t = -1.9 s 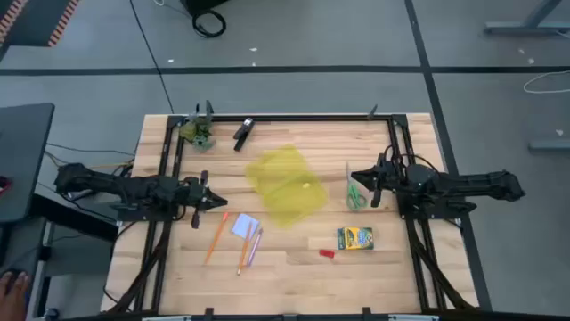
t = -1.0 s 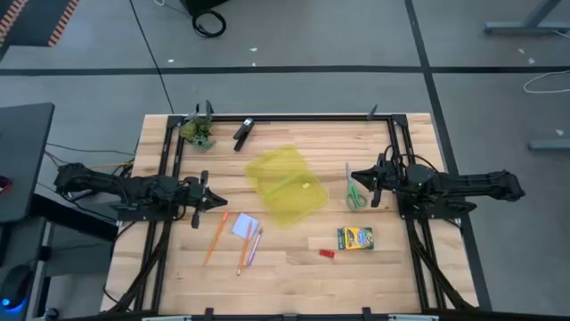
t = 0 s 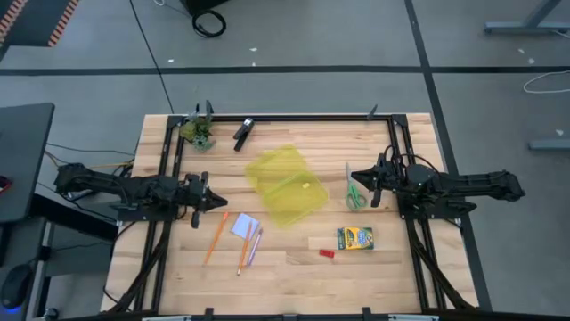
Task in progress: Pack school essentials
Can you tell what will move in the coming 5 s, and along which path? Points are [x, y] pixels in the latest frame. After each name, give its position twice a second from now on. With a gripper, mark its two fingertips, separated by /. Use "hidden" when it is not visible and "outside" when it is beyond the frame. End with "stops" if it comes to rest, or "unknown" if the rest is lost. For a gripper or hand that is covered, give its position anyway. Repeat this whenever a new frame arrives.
robot's left gripper: [228, 202]/[227, 204] [228, 202]/[227, 204] [227, 198]/[227, 199] [227, 196]/[226, 198] [226, 198]/[226, 200] [227, 195]/[226, 197] [227, 192]/[227, 193] [227, 189]/[227, 190] stops
robot's right gripper: [351, 175]/[351, 173] [351, 175]/[352, 173] [351, 175]/[352, 173] [351, 175]/[352, 173] [352, 173]/[352, 172] [351, 174]/[351, 173] [348, 172]/[349, 171] [345, 176]/[346, 174] [344, 183]/[345, 181] [350, 190]/[355, 185] [350, 197]/[357, 192]

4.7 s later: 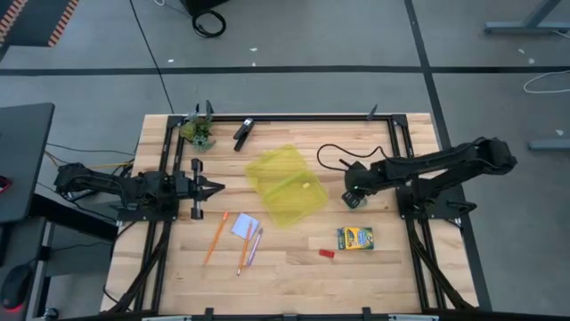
green-handled scissors: [354, 190] [354, 190] [354, 190] [352, 190] [350, 189] [350, 189] [350, 189] hidden hidden hidden [304, 174]
robot's right gripper: [352, 192]/[357, 188] [351, 200]/[358, 195] [352, 203]/[359, 198] [354, 205]/[359, 202] [355, 205]/[359, 202] [355, 203]/[360, 200] [355, 202]/[359, 199] [350, 196]/[354, 193] [338, 184]/[342, 180] [325, 183]/[327, 178] [319, 184]/[320, 179]

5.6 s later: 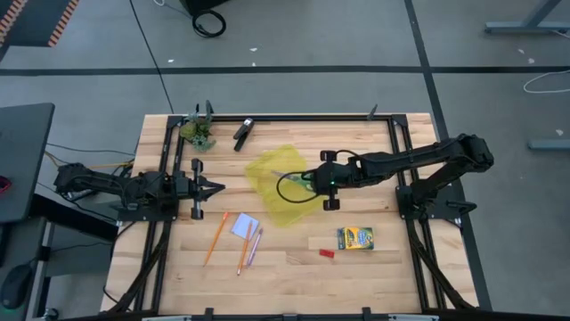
green-handled scissors: [298, 180] [293, 186] [295, 193] [297, 197] [299, 199] [301, 202] stops
robot's right gripper: [314, 186]/[313, 180] [308, 190]/[307, 184] [309, 194]/[306, 189] [311, 193]/[308, 187] [313, 195]/[309, 191] [316, 197]/[312, 193] [316, 197]/[313, 192] [317, 197]/[313, 193] [317, 198]/[313, 193] [317, 199]/[312, 193] [315, 198]/[309, 190]

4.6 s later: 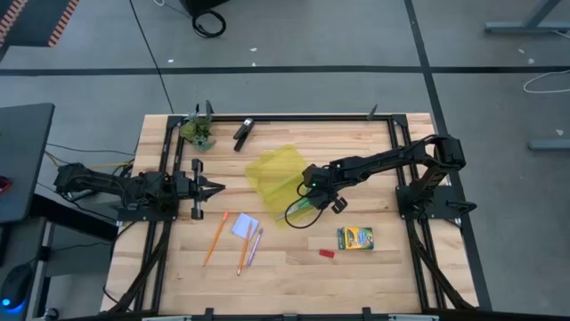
robot's right gripper: [317, 199]/[312, 193] [312, 197]/[307, 189] [307, 209]/[303, 200] [307, 221]/[305, 212] [309, 233]/[308, 223] [311, 246]/[311, 235] [317, 257]/[317, 246] [320, 259]/[320, 244] [321, 259]/[323, 244] [320, 260]/[322, 247] [321, 258]/[322, 251]

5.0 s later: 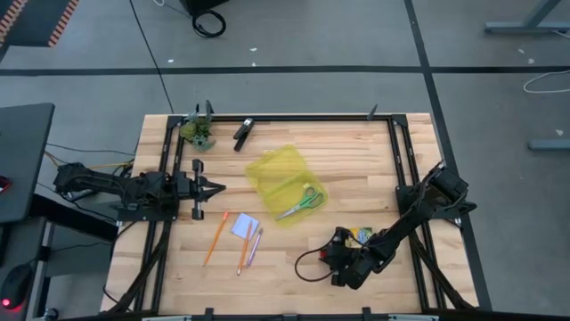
red eraser: [327, 253] [327, 253] hidden hidden hidden hidden hidden hidden hidden hidden [308, 206]
robot's right gripper: [321, 258]/[322, 251] [321, 256]/[321, 251] [318, 251]/[318, 246] [313, 245]/[313, 240] [310, 241]/[310, 235] [307, 227]/[306, 222] [303, 217]/[302, 212] [303, 208]/[301, 203] [306, 209]/[304, 204] [306, 210]/[304, 203] [310, 216]/[307, 207]

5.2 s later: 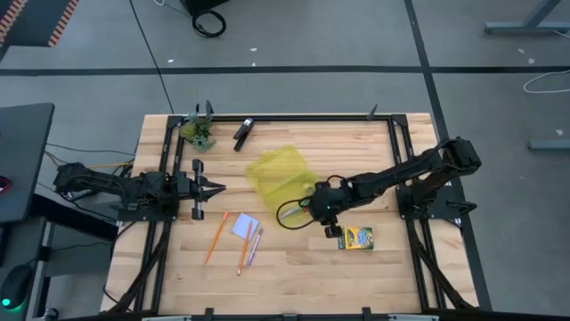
crayon box: [355, 238] [355, 238] [355, 238] [355, 238] [355, 238] [355, 238] [355, 238] [355, 237] [355, 236] [348, 229] [337, 218]
robot's right gripper: [315, 222]/[313, 214] [335, 235]/[335, 221] [348, 246]/[347, 226] [356, 248]/[355, 226] [355, 250]/[356, 227] [355, 251]/[355, 228] [356, 251]/[356, 229] [356, 250]/[355, 228] [357, 248]/[356, 229] [347, 242]/[345, 222] [337, 230]/[334, 211]

